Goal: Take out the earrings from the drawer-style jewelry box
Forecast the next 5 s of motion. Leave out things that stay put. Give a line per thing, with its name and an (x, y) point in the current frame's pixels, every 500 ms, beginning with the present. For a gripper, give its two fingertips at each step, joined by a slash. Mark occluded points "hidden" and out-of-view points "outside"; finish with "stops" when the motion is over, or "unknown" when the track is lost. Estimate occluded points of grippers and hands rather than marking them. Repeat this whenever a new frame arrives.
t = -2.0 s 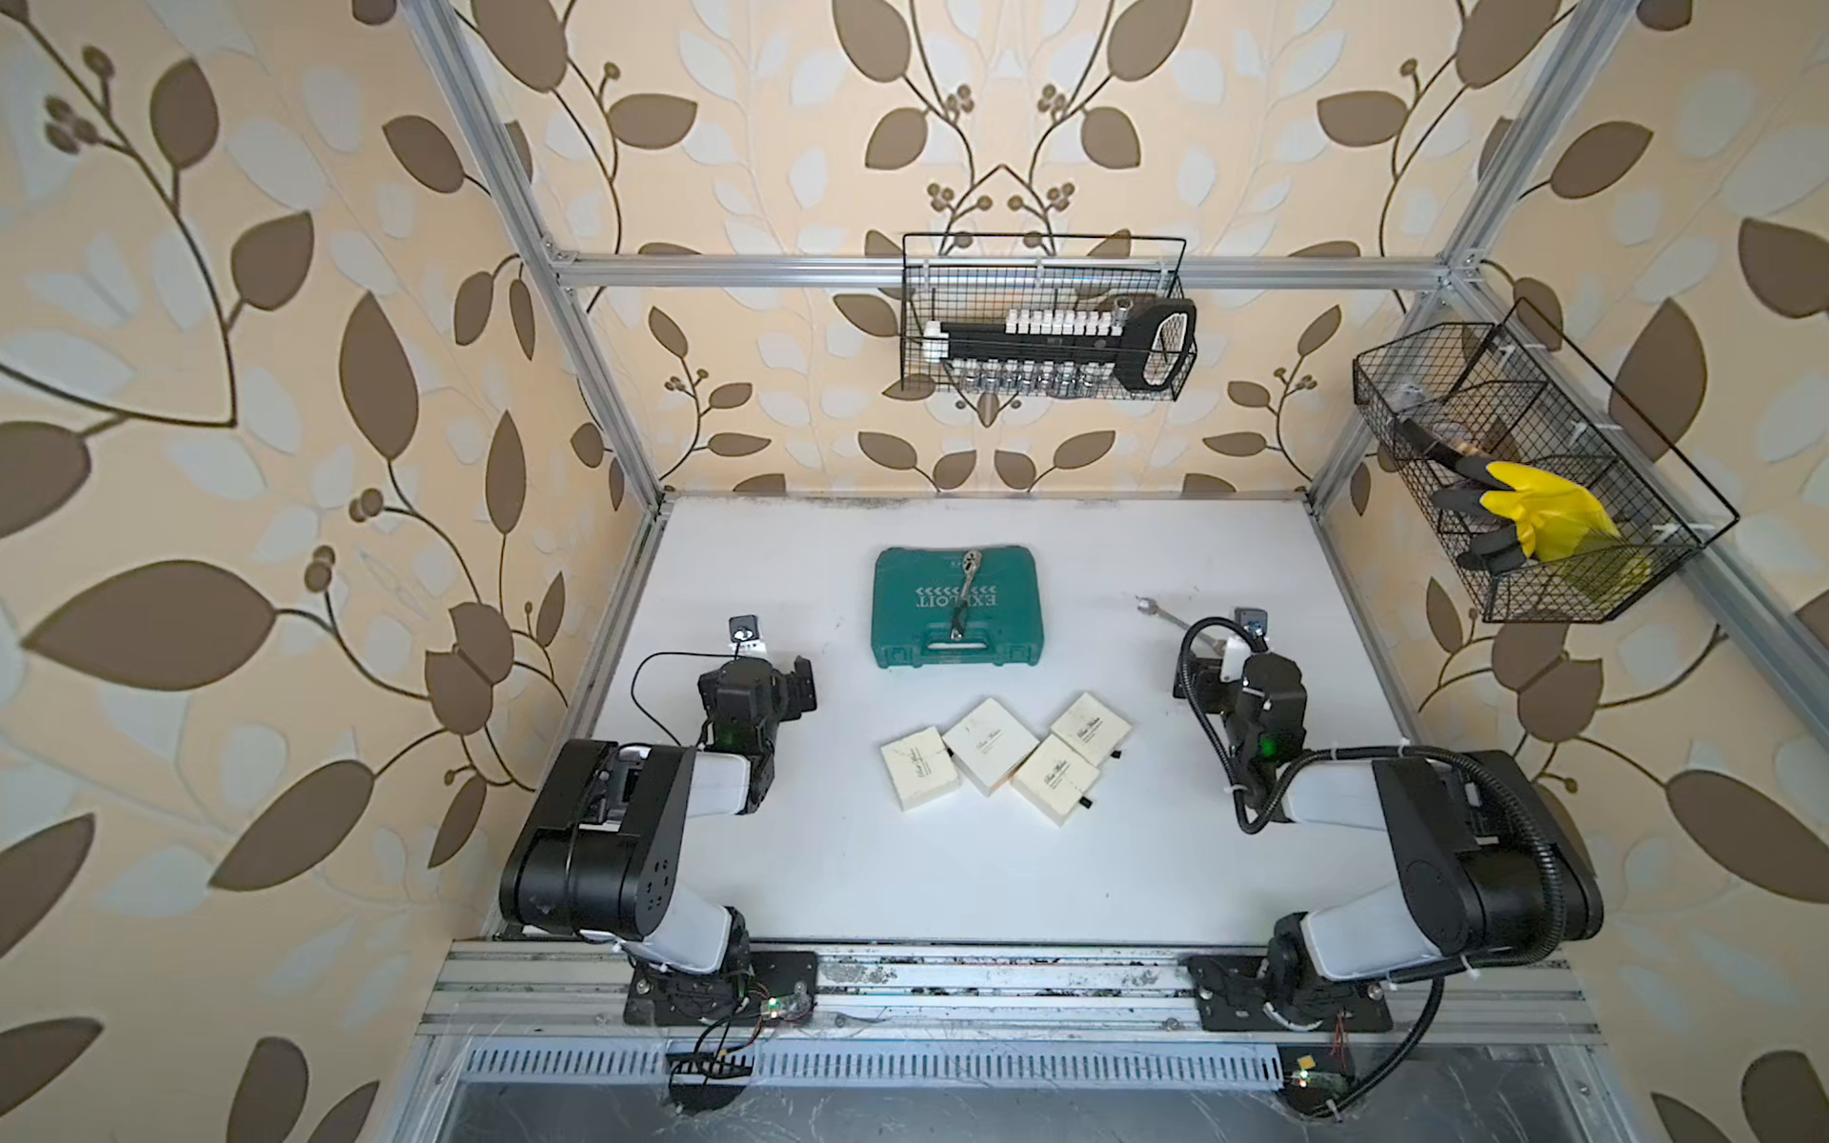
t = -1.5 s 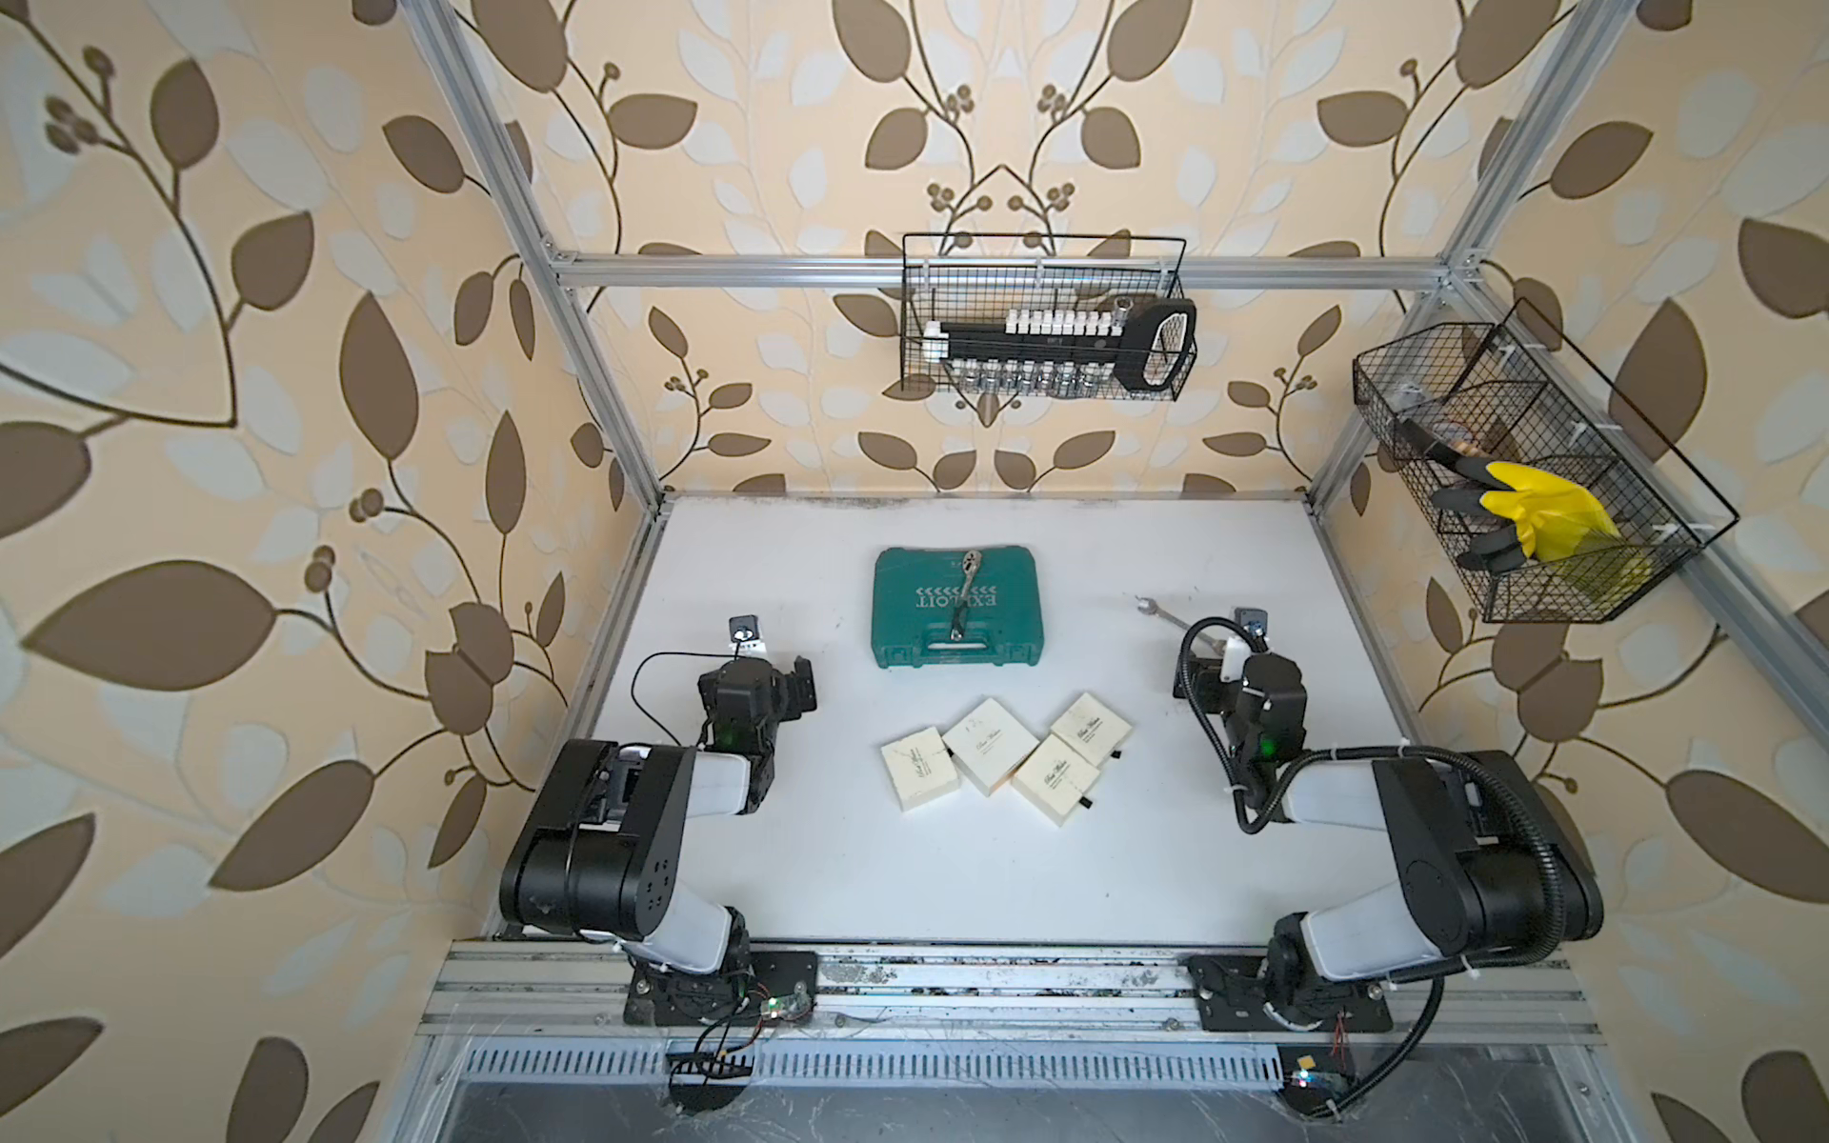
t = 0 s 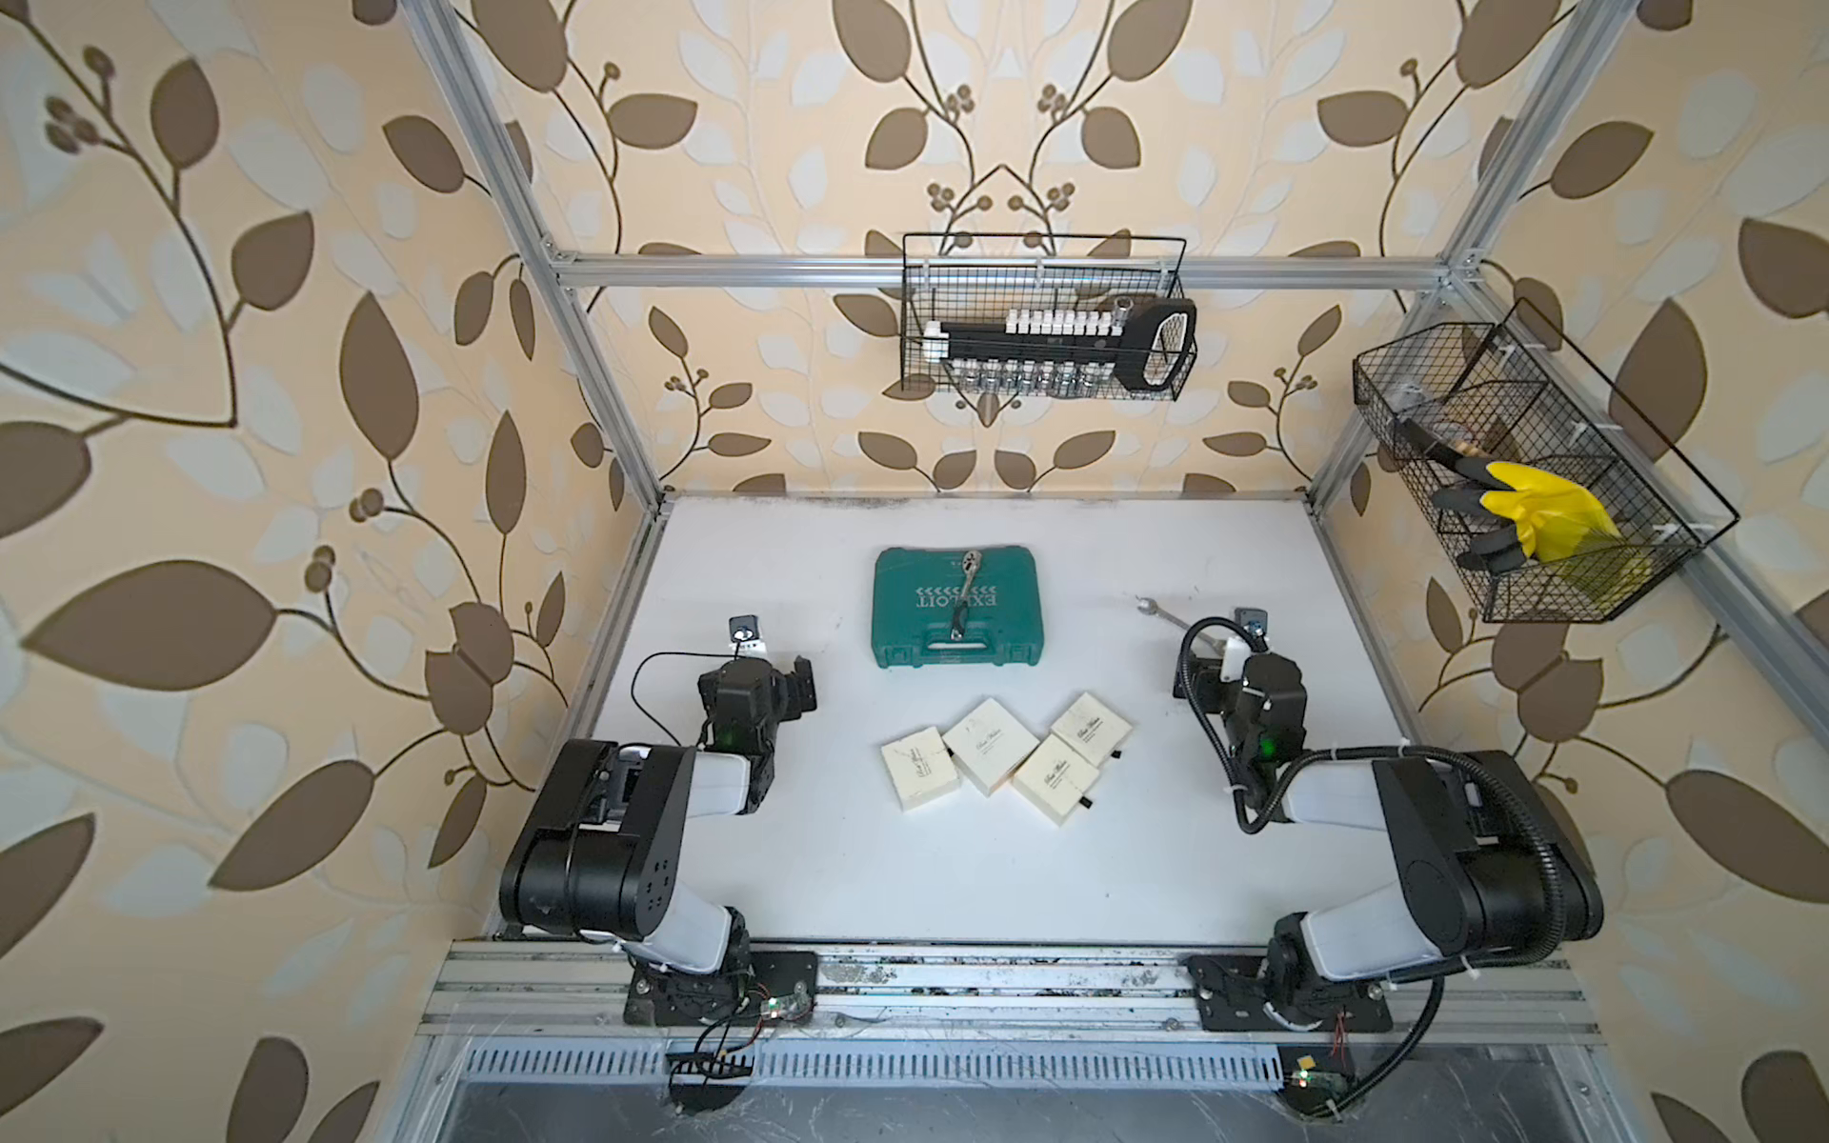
robot's left gripper: (728, 673)/(795, 665) (728, 673)/(795, 665) (728, 673)/(795, 665) (728, 673)/(795, 665) (729, 642)/(797, 635) (830, 645)/(899, 648) (1018, 651)/(1074, 674) (1046, 677)/(1100, 695) (1045, 699)/(1099, 713) stops
robot's right gripper: (1185, 648)/(1254, 650) (1185, 648)/(1254, 650) (1185, 648)/(1254, 650) (1185, 648)/(1254, 650) (1185, 616)/(1244, 618) (1154, 643)/(1205, 664) (1158, 709)/(1212, 732) (1146, 744)/(1200, 767) (1116, 721)/(1165, 744) (1112, 704)/(1151, 720) (1108, 711)/(1119, 716)

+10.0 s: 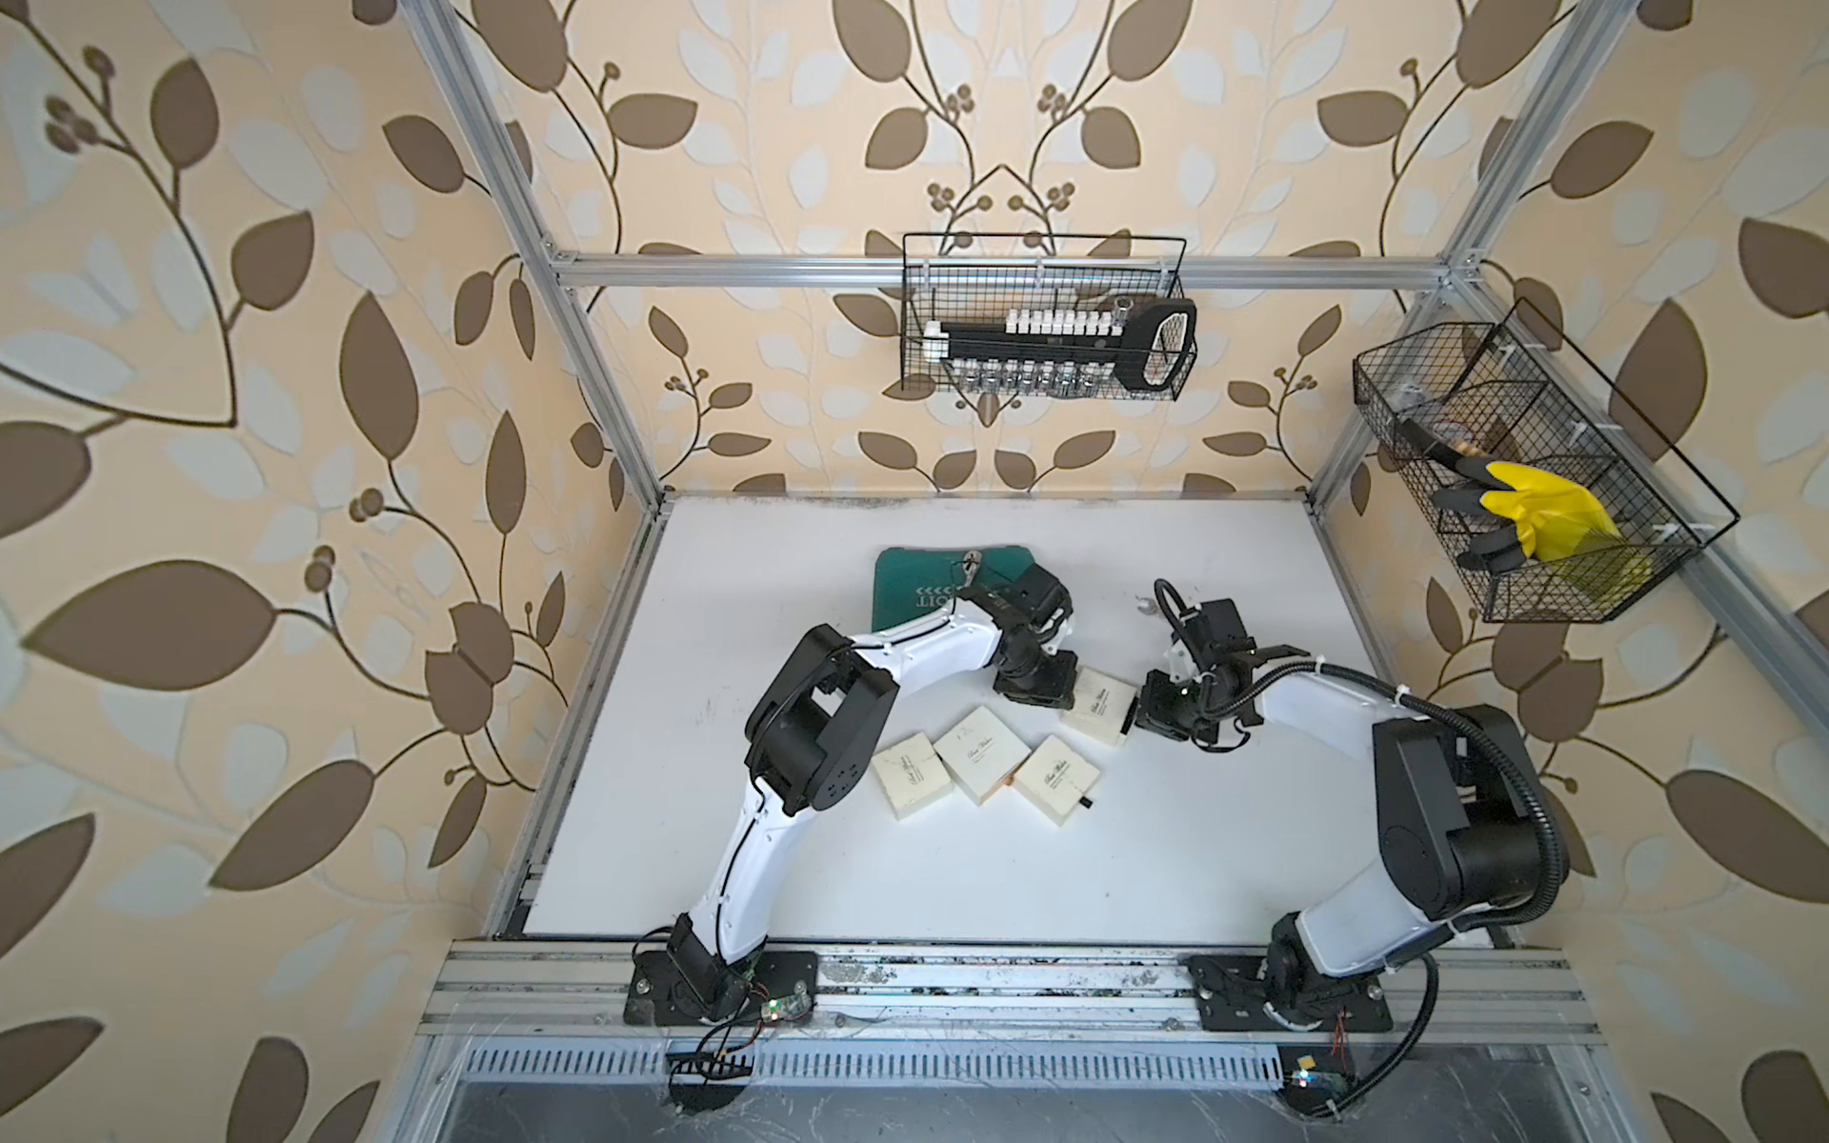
cream drawer-style jewelry box: (1100, 706) (1076, 683) (1071, 677) (1080, 679) (1087, 678) (1091, 681) (1108, 685) (1103, 712) stops
robot's left gripper: (1056, 701)/(1066, 703) (1041, 694)/(1051, 695) (1031, 698)/(1042, 700) (1079, 699)/(1098, 706) (1070, 630)/(1103, 636) (981, 622)/(1028, 617) (991, 635)/(1038, 631) (1035, 663)/(1083, 665) (1040, 675)/(1086, 676) (1045, 698)/(1088, 701) (1044, 700)/(1087, 703)
robot's right gripper: (1142, 723)/(1142, 723) (1168, 741)/(1168, 741) (1156, 709)/(1161, 712) (1149, 678)/(1161, 684) (1119, 651)/(1142, 664) (1071, 658)/(1105, 665) (1101, 663)/(1118, 667) (1110, 708)/(1135, 724) (1127, 697)/(1155, 714) (1135, 717)/(1166, 733) (1138, 728)/(1170, 743)

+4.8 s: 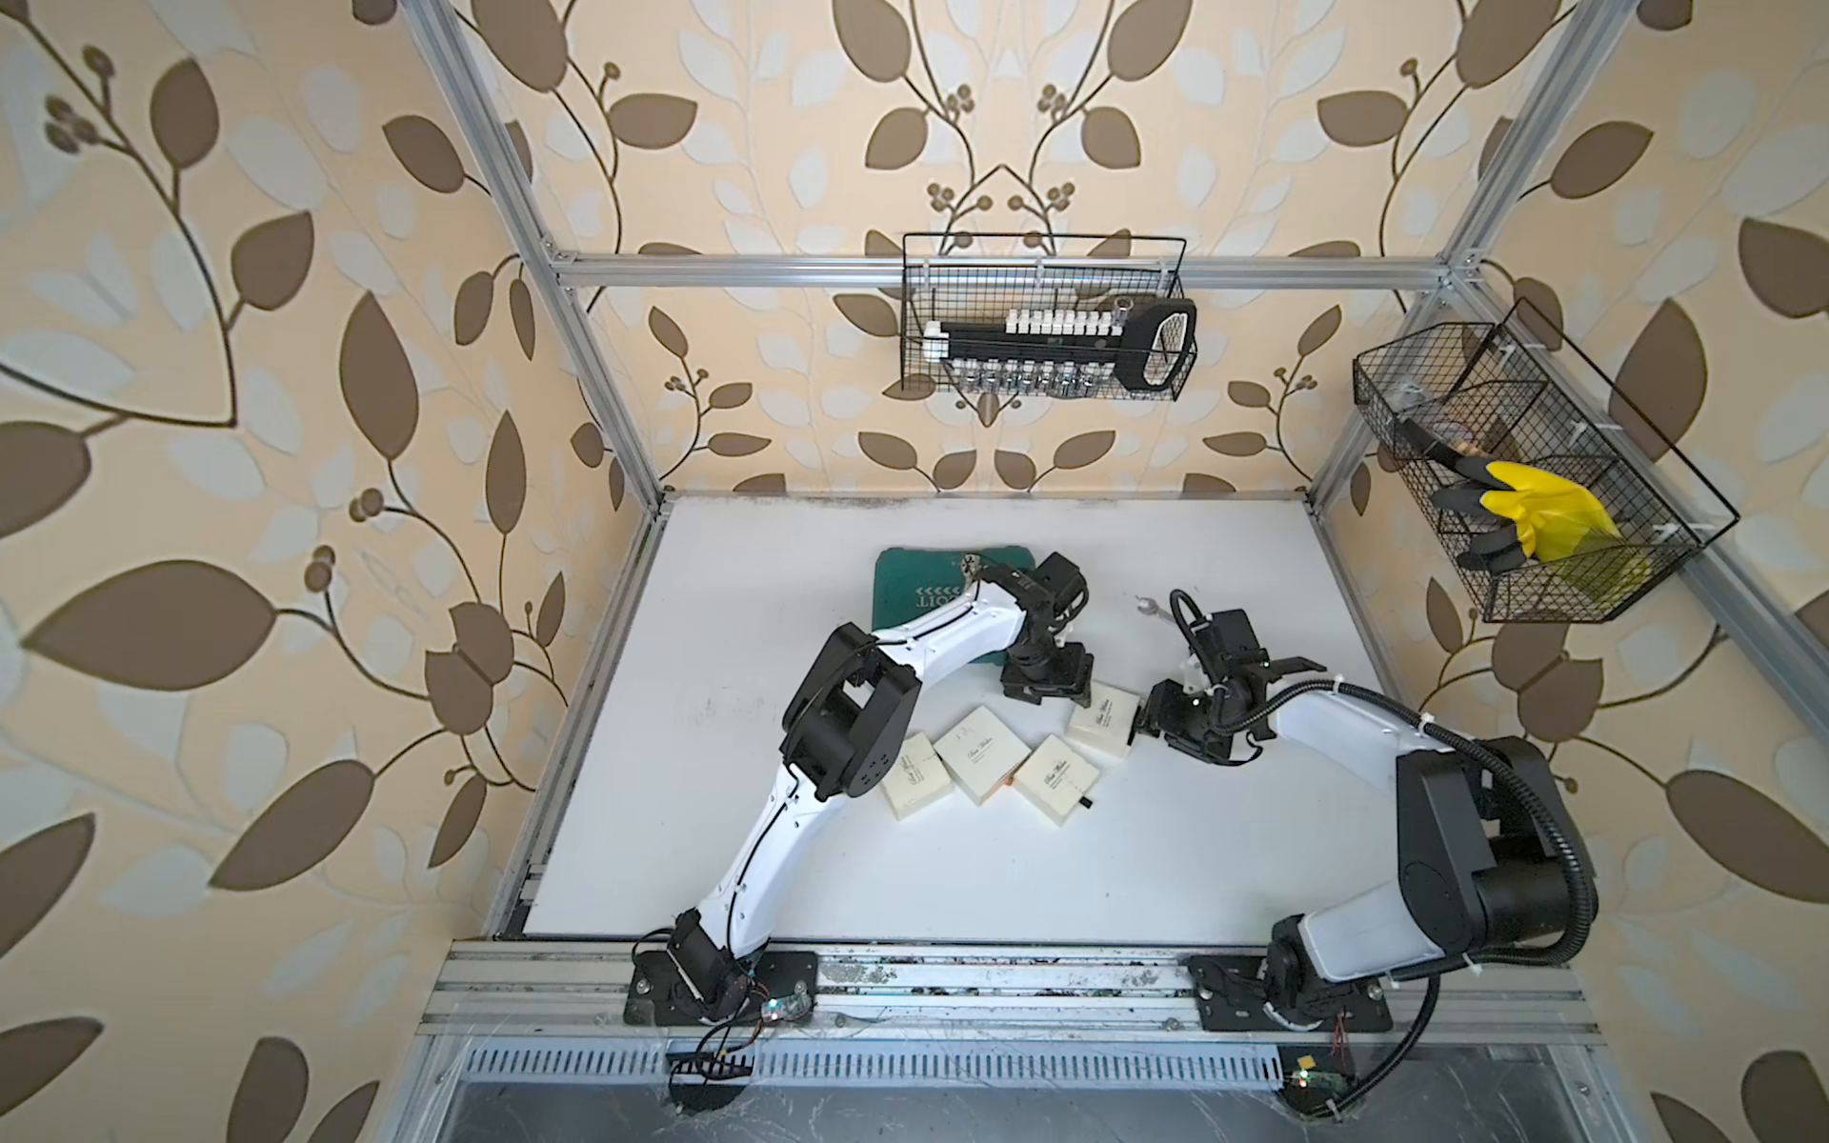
cream drawer-style jewelry box: (1103, 717) (1109, 720) (1117, 720) (1124, 720) (1126, 722) (1126, 725) (1136, 729) (1145, 732) (1137, 733) stops
robot's left gripper: (1044, 699)/(1087, 703) (1045, 700)/(1089, 704) (1039, 691)/(1079, 697) (1018, 693)/(1062, 702) (1055, 678)/(1102, 682) (1059, 709)/(1102, 715) (1054, 704)/(1097, 712) (1035, 699)/(1075, 709) (1057, 707)/(1102, 717) (1081, 712)/(1126, 721) (1074, 717)/(1113, 725)
robot's right gripper: (1138, 727)/(1169, 743) (1147, 728)/(1179, 742) (1151, 729)/(1181, 742) (1161, 738)/(1191, 750) (1154, 725)/(1183, 737) (1155, 735)/(1184, 746) (1159, 746)/(1189, 757) (1182, 761)/(1213, 774) (1177, 755)/(1206, 767) (1160, 744)/(1188, 755) (1157, 744)/(1184, 756)

